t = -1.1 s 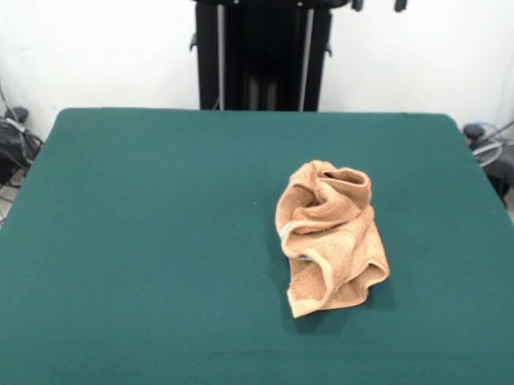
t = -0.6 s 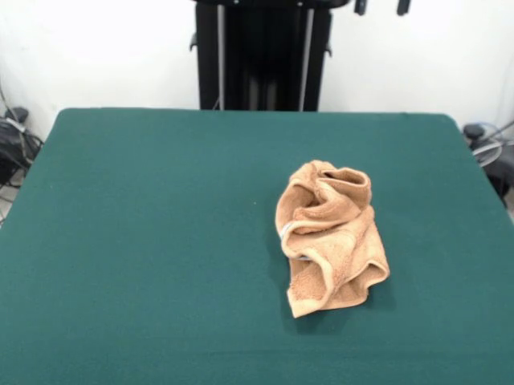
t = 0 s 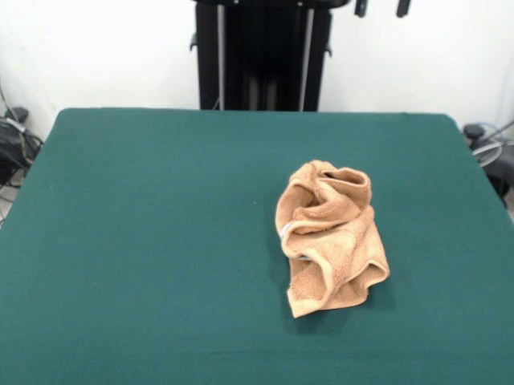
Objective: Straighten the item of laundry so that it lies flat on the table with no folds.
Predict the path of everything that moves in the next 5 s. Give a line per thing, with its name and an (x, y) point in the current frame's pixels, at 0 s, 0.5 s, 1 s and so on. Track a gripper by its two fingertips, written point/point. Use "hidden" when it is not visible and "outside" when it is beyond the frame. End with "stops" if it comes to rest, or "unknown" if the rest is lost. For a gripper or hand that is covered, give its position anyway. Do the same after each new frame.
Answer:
red and black robot gripper: (360, 16)/(401, 17) (355, 27)/(395, 27) (347, 39)/(386, 39) (353, 54)/(391, 53) (377, 77)/(415, 76) (399, 107)/(438, 104) (386, 110)/(427, 109) (338, 104)/(380, 105) (282, 101)/(324, 105) (234, 102)/(274, 108) (206, 105)/(245, 113)

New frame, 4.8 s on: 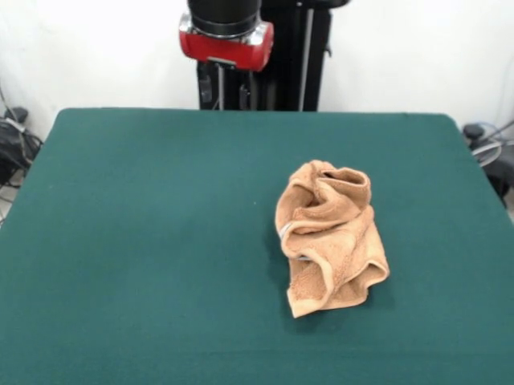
red and black robot gripper: (206, 102)/(244, 110) (206, 110)/(245, 118) (209, 115)/(249, 123) (214, 117)/(254, 124) (219, 118)/(260, 124) (228, 117)/(269, 124) (236, 117)/(277, 124) (243, 118)/(284, 124) (247, 121)/(287, 126) (250, 129)/(289, 135) (252, 135)/(291, 141)

